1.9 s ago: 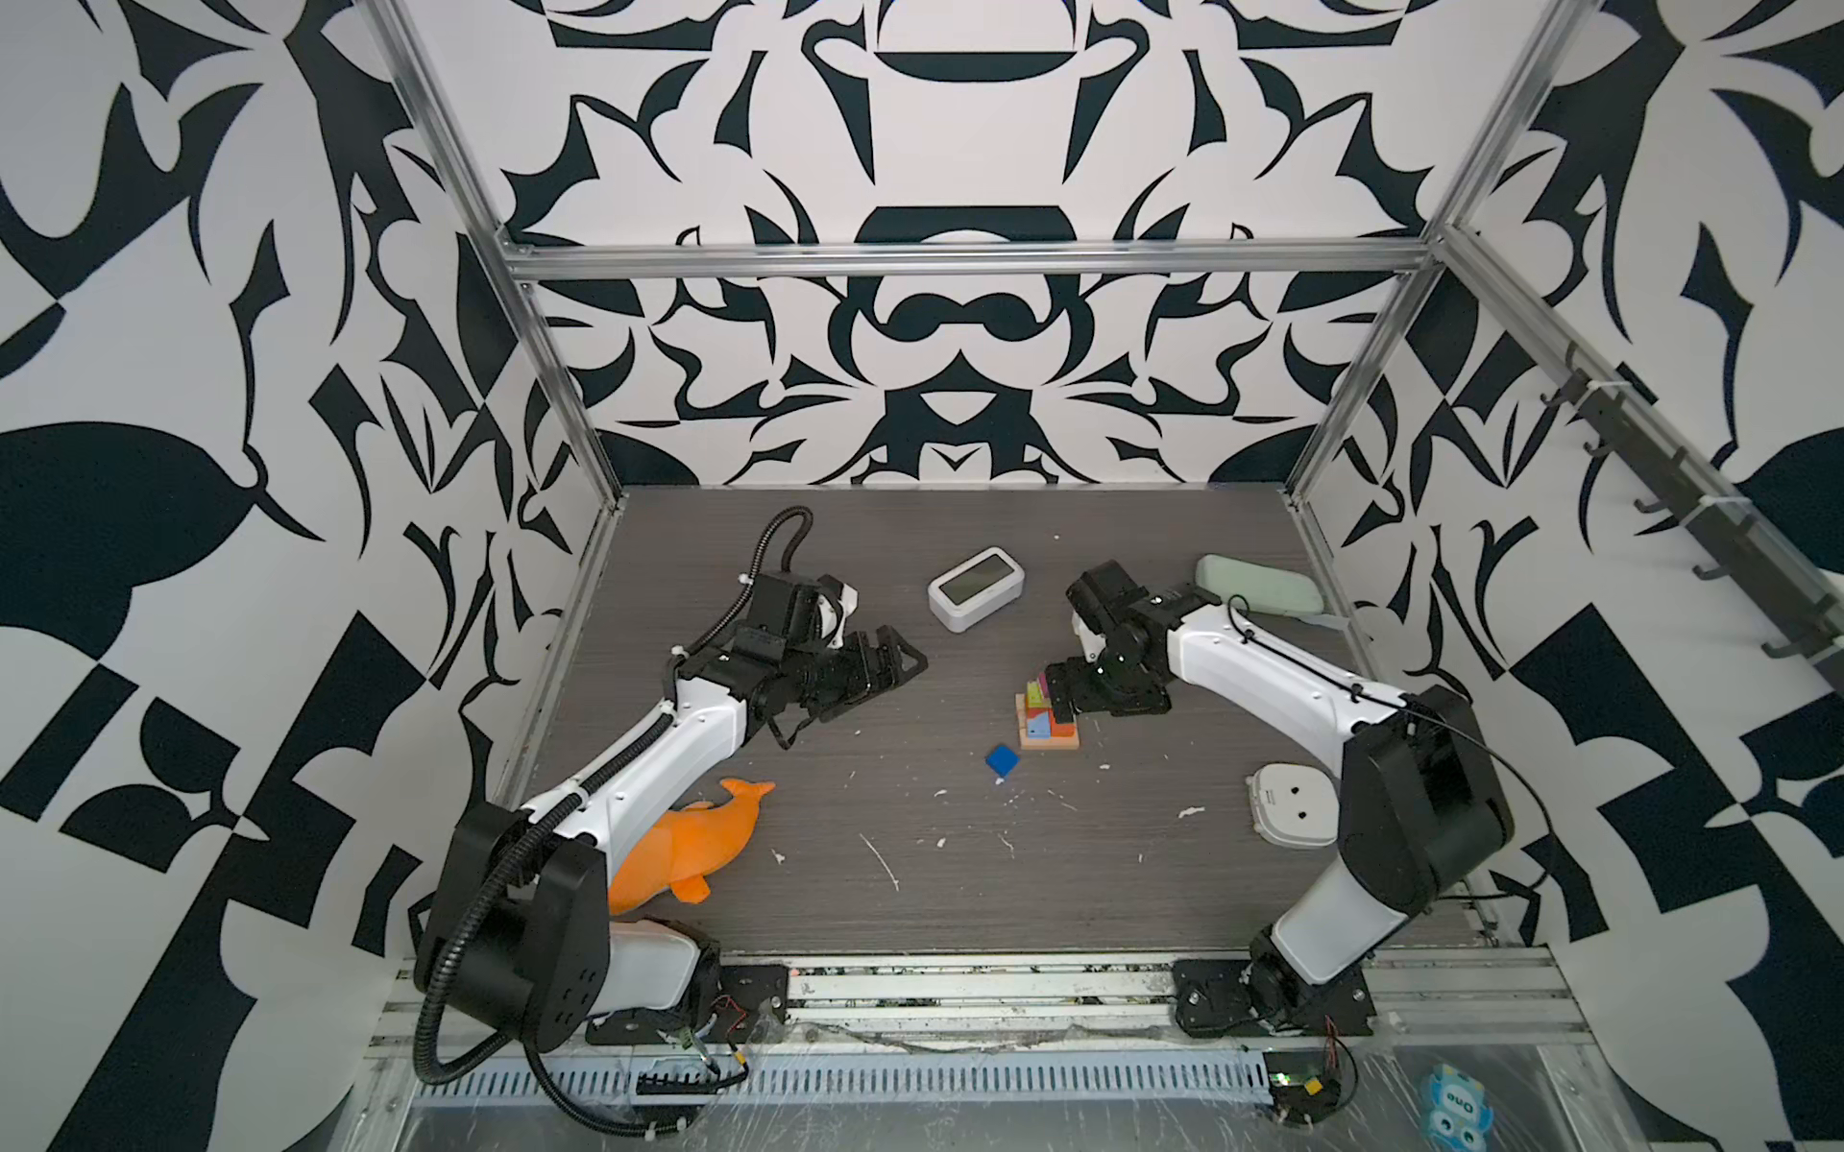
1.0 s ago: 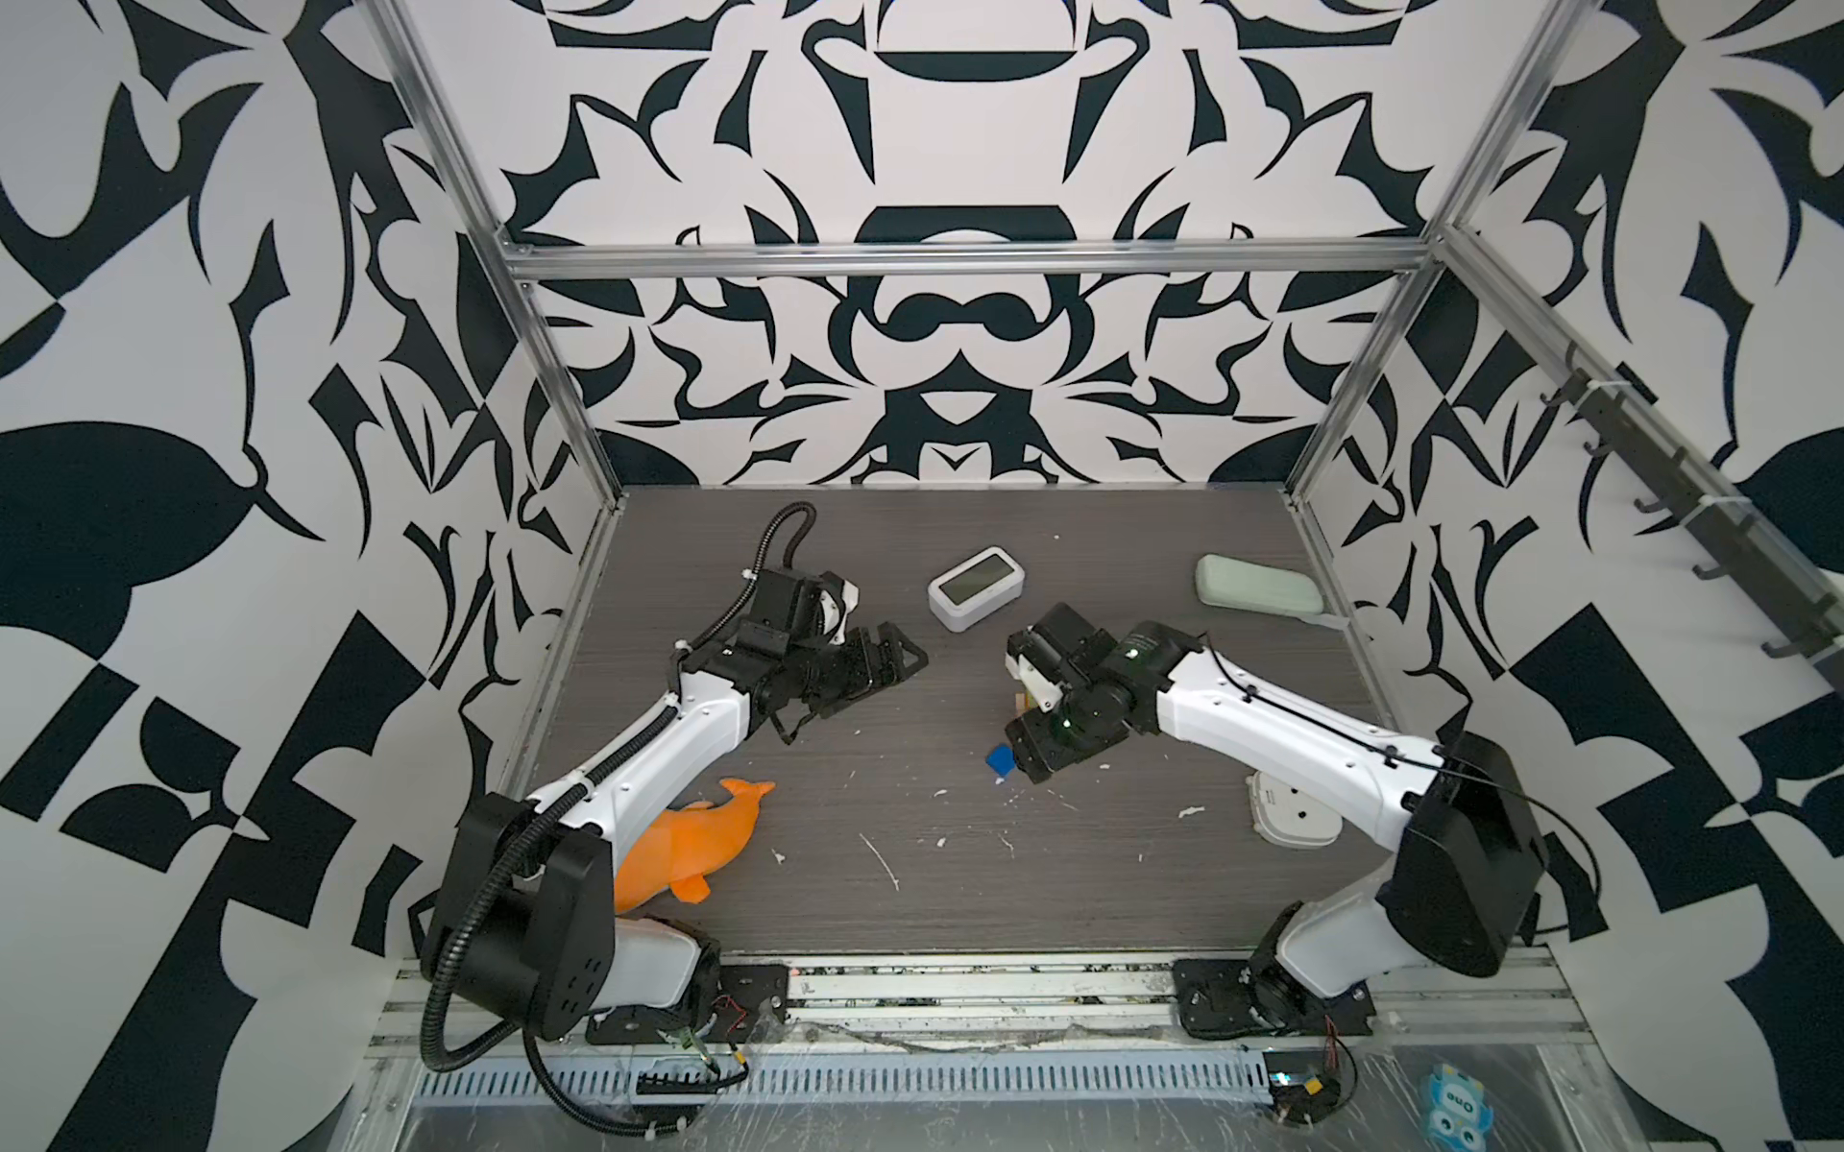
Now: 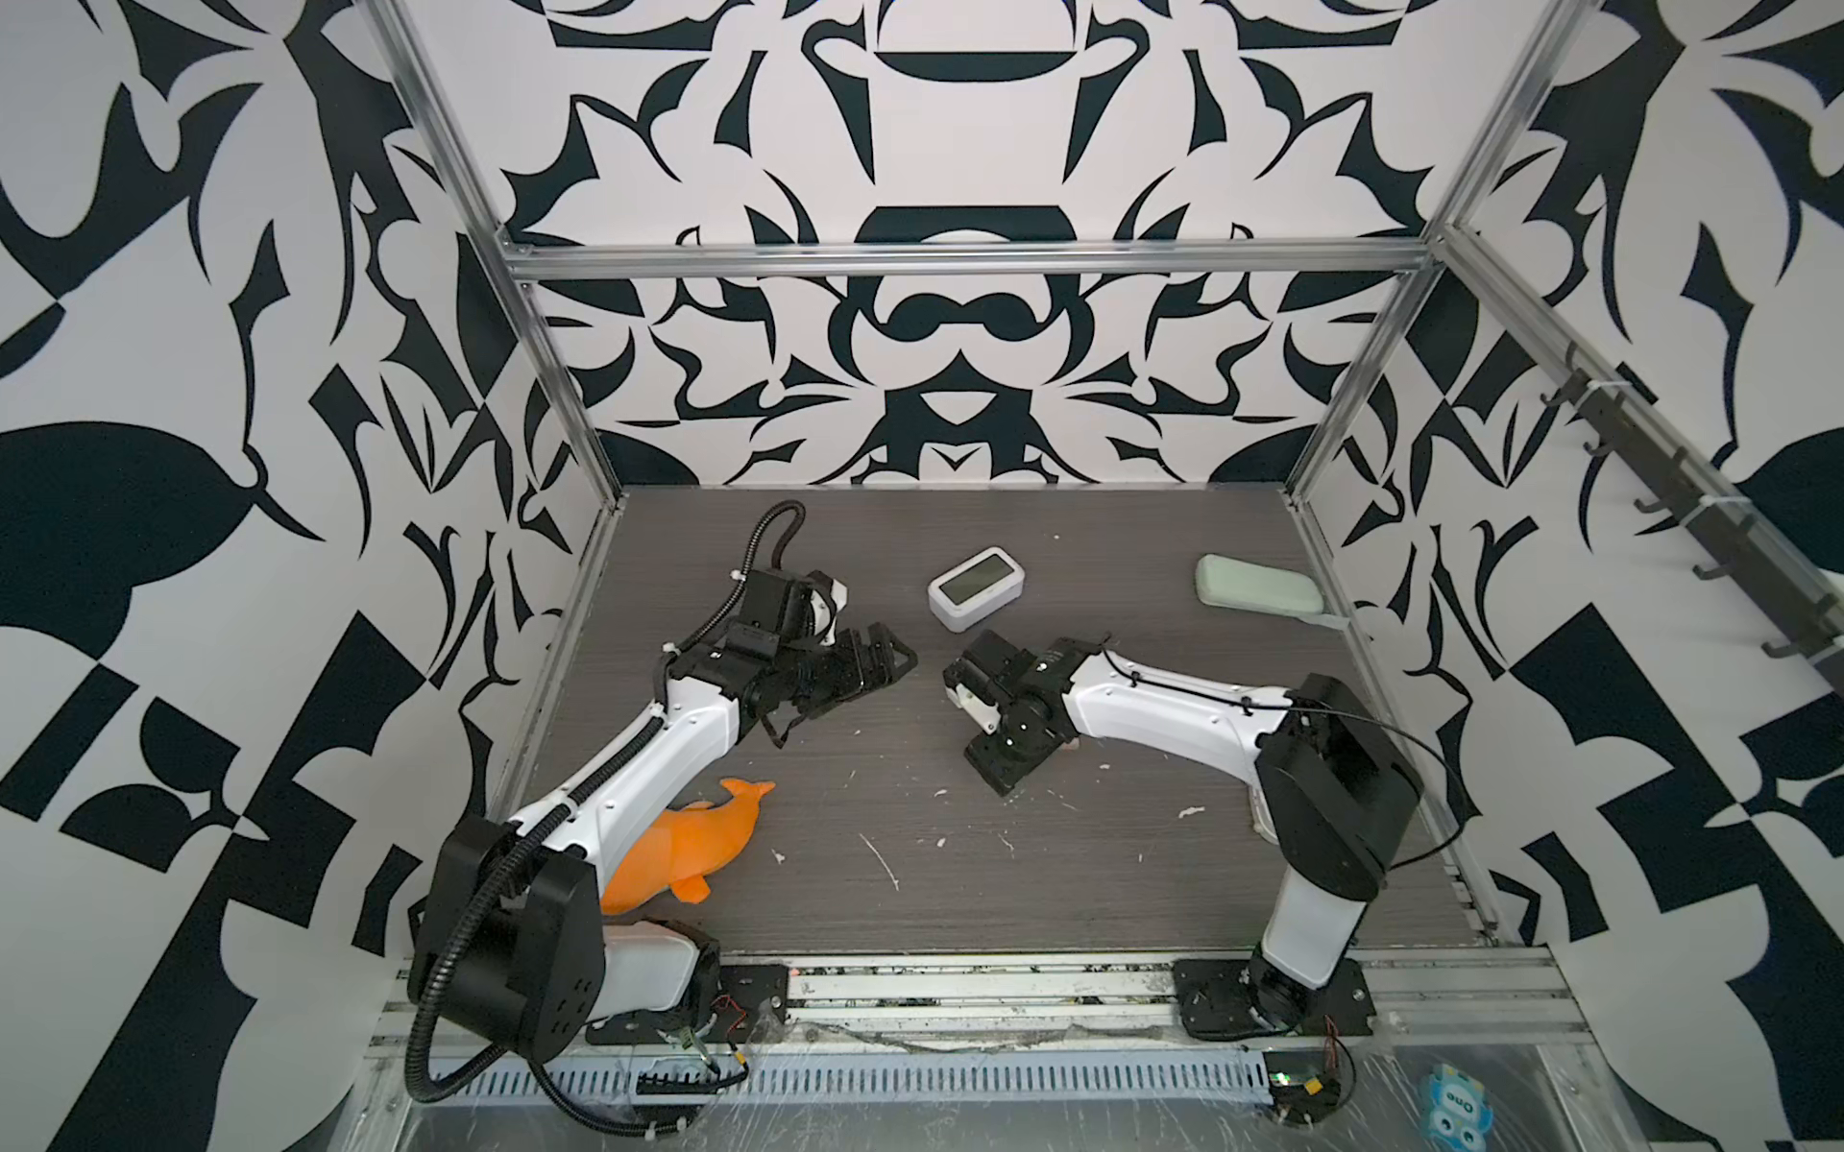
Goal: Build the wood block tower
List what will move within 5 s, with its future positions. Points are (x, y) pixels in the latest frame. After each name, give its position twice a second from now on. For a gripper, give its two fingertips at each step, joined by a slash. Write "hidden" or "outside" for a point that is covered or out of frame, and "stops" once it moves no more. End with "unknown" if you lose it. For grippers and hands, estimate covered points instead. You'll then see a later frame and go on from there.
robot's right gripper: (985, 780)/(1020, 750) (978, 778)/(1010, 749) (980, 778)/(1008, 753) (988, 774)/(1006, 759) (986, 753)/(1003, 742) (1001, 708)/(1020, 700) (1040, 684)/(1060, 679) stops

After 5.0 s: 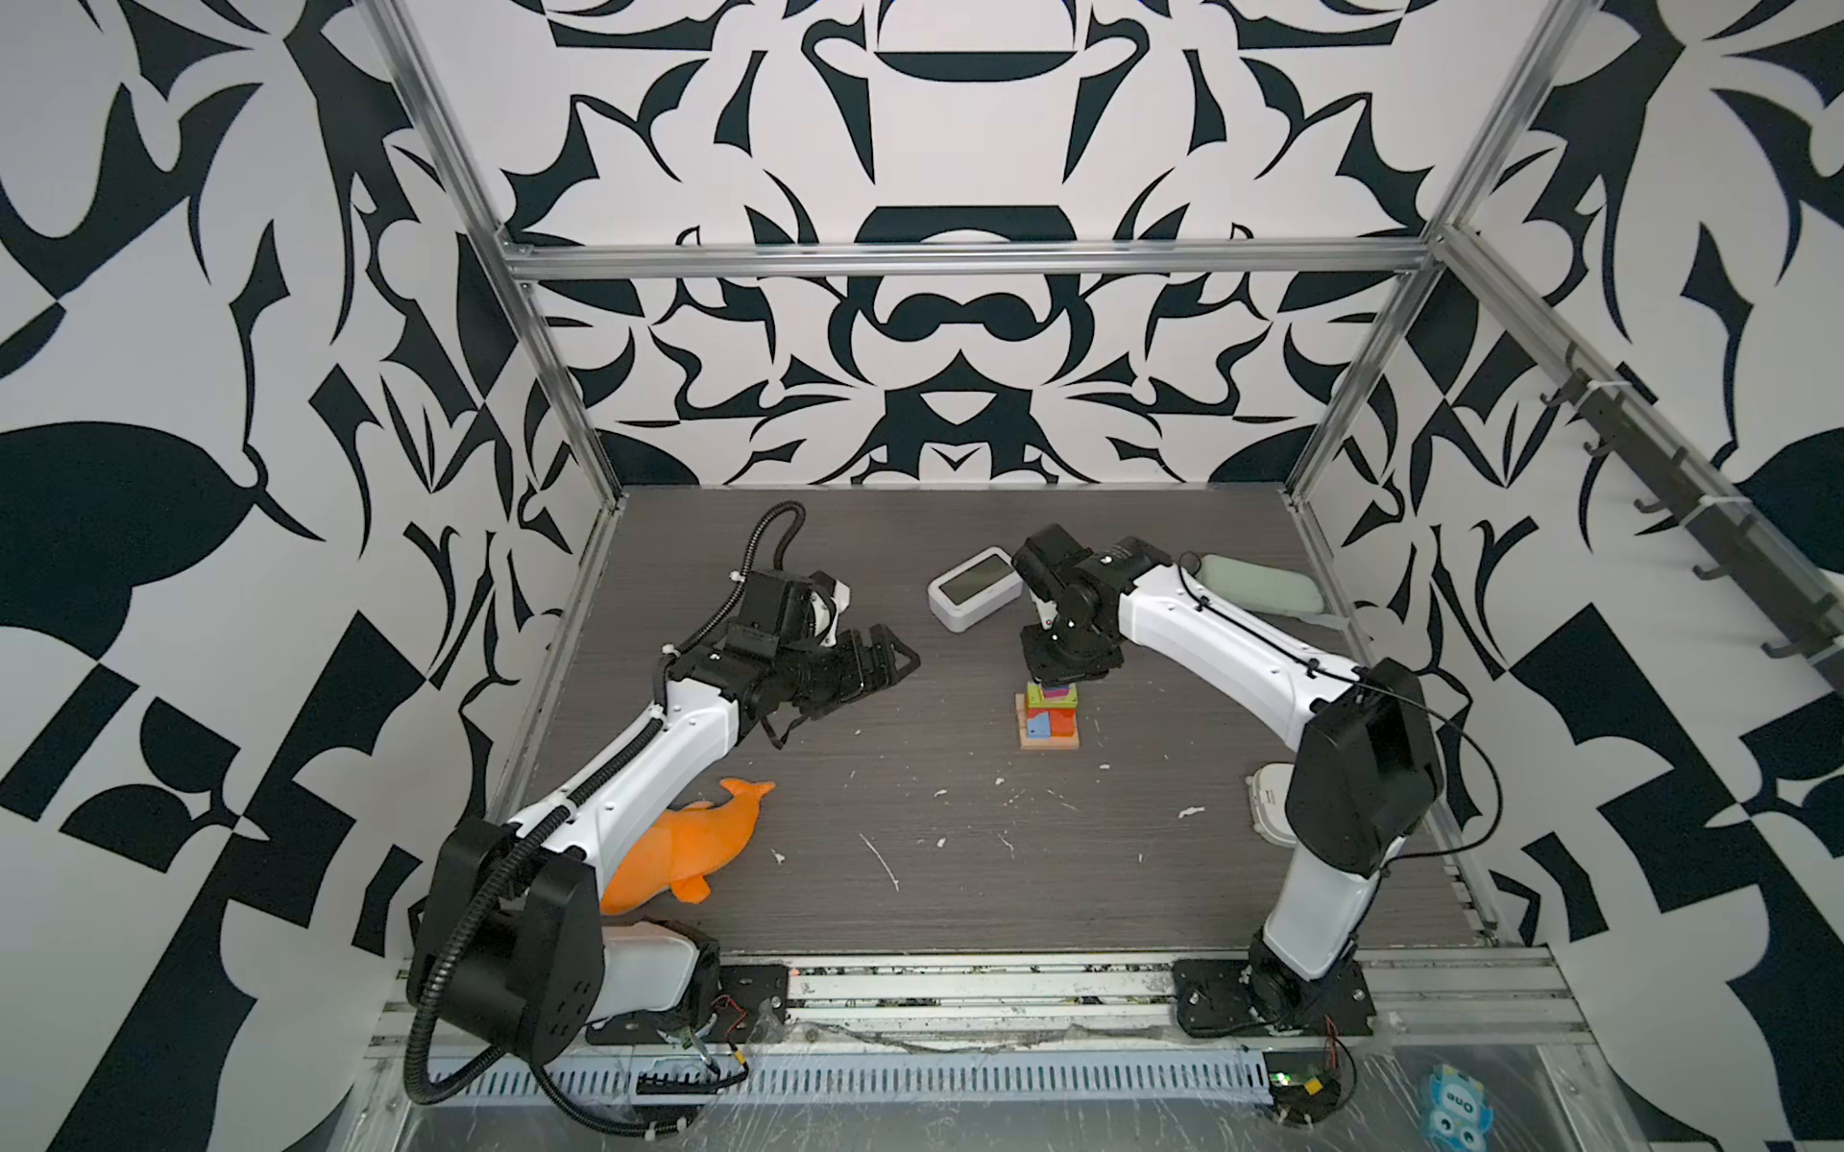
robot's left gripper: (863, 684)/(915, 660) (863, 684)/(915, 661) (863, 684)/(915, 661) (863, 684)/(915, 661) (863, 684)/(915, 661) (863, 685)/(915, 662) (863, 685)/(915, 662) (854, 669)/(910, 649) (785, 612)/(852, 596) (695, 633)/(765, 625) (686, 664)/(755, 658)
robot's right gripper: (1043, 679)/(1065, 674) (1039, 680)/(1068, 674) (1033, 682)/(1071, 674) (1032, 682)/(1071, 676) (1031, 685)/(1065, 680) (1031, 687)/(1062, 683) (1025, 688)/(1070, 681) (1026, 652)/(1100, 641) (1121, 630)/(1200, 626) (1193, 652)/(1272, 663) (1182, 676)/(1258, 685)

